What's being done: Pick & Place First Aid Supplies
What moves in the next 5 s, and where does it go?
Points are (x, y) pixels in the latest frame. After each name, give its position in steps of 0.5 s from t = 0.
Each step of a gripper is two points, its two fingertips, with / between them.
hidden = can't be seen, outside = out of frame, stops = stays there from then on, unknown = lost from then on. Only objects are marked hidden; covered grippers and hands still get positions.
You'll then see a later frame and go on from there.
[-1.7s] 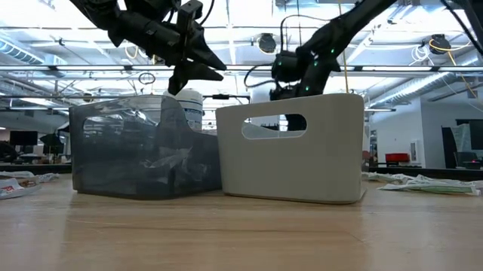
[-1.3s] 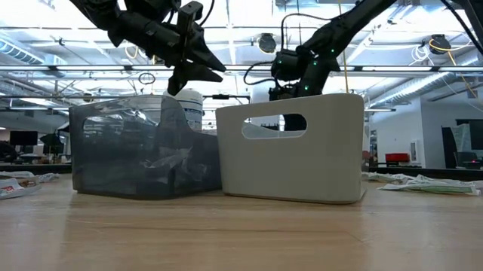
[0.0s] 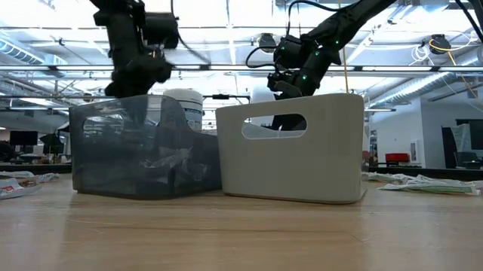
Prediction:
small white packet: hidden hidden hidden hidden hidden hidden hidden (218, 72) (226, 74) (249, 86) (267, 100)
robot's left gripper: (139, 124)/(144, 122) (130, 152)/(133, 153) (124, 175)/(127, 177) (124, 166)/(125, 166) (185, 125)/(185, 125) (208, 96)/(208, 96) (217, 79)/(218, 79) (220, 69)/(220, 68) (220, 70)/(220, 68) (218, 77)/(221, 60) (219, 75)/(221, 60)
robot's right gripper: (275, 126)/(283, 129) (274, 125)/(282, 128) (274, 125)/(282, 128) (274, 125)/(281, 128) (272, 125)/(279, 127) (261, 113)/(263, 121) (231, 70)/(226, 86) (222, 58)/(218, 72) (220, 64)/(220, 65) (254, 83)/(254, 83) (284, 108)/(284, 108)

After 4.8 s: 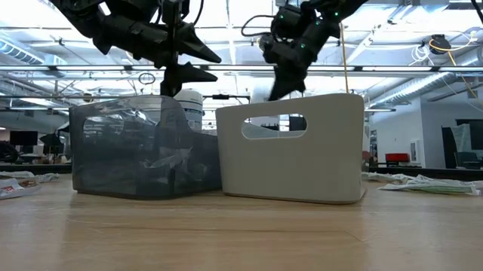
robot's left gripper: (219, 76)/(221, 59) (219, 75)/(221, 60) (219, 75)/(221, 60) (219, 76)/(221, 60) (207, 90)/(212, 75) (150, 122)/(161, 116) (97, 129)/(109, 127) (102, 132)/(114, 131) (118, 138)/(128, 137) (124, 164)/(134, 166) (124, 176)/(132, 178)
robot's right gripper: (271, 101)/(271, 101) (286, 115)/(286, 115) (283, 138)/(283, 138) (279, 139)/(282, 139) stops

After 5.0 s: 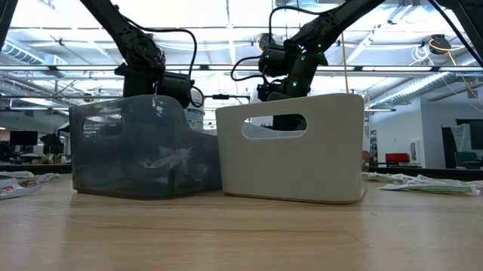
small white packet: hidden hidden hidden hidden (210, 69) (222, 56) (223, 53) (224, 52) (237, 55) (265, 91) (287, 122)
robot's left gripper: (124, 176)/(132, 178) (126, 167)/(126, 167) (130, 136)/(131, 136) (165, 111)/(165, 111) (217, 66)/(217, 66) (224, 60)/(224, 60) (227, 51)/(227, 51) (226, 54)/(227, 51) (226, 60)/(228, 51) (224, 67)/(229, 47) (225, 65)/(229, 49)
robot's right gripper: (276, 138)/(281, 138) (277, 138)/(281, 138) (277, 138)/(281, 138) (269, 130)/(272, 134) (243, 84)/(242, 95) (234, 53)/(228, 67) (231, 49)/(225, 58) (229, 56)/(229, 56) (245, 55)/(245, 55) (277, 97)/(277, 97) (291, 114)/(291, 114)

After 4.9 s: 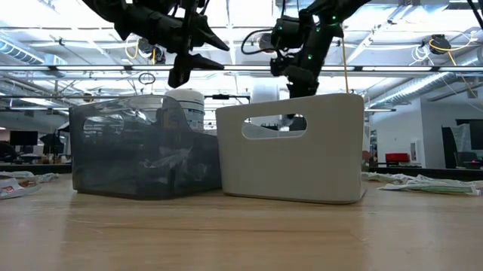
robot's left gripper: (225, 66)/(229, 49) (224, 66)/(229, 50) (222, 69)/(226, 51) (174, 114)/(187, 98) (123, 136)/(139, 130) (118, 138)/(132, 135) (114, 143)/(126, 143) (114, 165)/(127, 165) (115, 173)/(125, 173) (120, 166)/(120, 166) (136, 114)/(136, 113)
robot's right gripper: (292, 114)/(292, 114) (287, 137)/(287, 137) (284, 137)/(286, 137) (280, 131)/(284, 130) (274, 125)/(278, 124) (275, 125)/(278, 124) (275, 125)/(278, 124) (275, 125)/(278, 124) (274, 125)/(277, 124) (269, 121)/(273, 120) (266, 115)/(269, 114)

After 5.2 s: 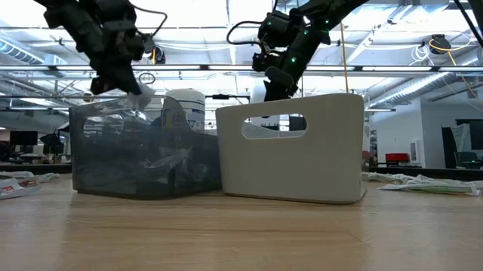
square white packet: (141, 96) (201, 62) (227, 55) (237, 53) (252, 74) (280, 112) hidden hidden hidden hidden hidden
robot's left gripper: (141, 95)/(141, 95) (201, 61)/(201, 61) (237, 51)/(237, 51) (237, 53)/(237, 53) (224, 70)/(227, 60) (220, 73)/(225, 58) (220, 73)/(225, 58) (220, 73)/(225, 58) (219, 74)/(224, 59) (181, 101)/(194, 90) (141, 116)/(157, 111)
robot's right gripper: (265, 114)/(268, 114) (243, 63)/(242, 73) (242, 35)/(239, 52) (241, 42)/(241, 44) (250, 57)/(250, 57) (283, 109)/(283, 109) (302, 125)/(302, 125) (292, 134)/(292, 134) (288, 131)/(291, 132) stops

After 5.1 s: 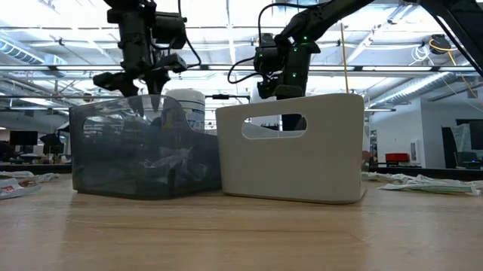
square white packet: hidden hidden hidden hidden hidden hidden (202, 91) (226, 54) (222, 56) (225, 52) (228, 47)
robot's left gripper: (141, 117)/(157, 112) (137, 144)/(153, 145) (139, 170)/(155, 172) (143, 174)/(151, 176) (137, 162)/(137, 162) (154, 123)/(154, 123) (202, 89)/(202, 89) (227, 46)/(227, 46) (221, 50)/(221, 50) (224, 43)/(224, 43) (225, 40)/(225, 40)
robot's right gripper: (289, 131)/(290, 132) (288, 131)/(288, 132) (288, 131)/(288, 131) (287, 131)/(288, 131) (284, 131)/(283, 131) (278, 129)/(279, 130) (239, 68)/(242, 79) (231, 47)/(232, 62) (235, 30)/(233, 53) (231, 31)/(229, 50) (231, 43)/(231, 43)

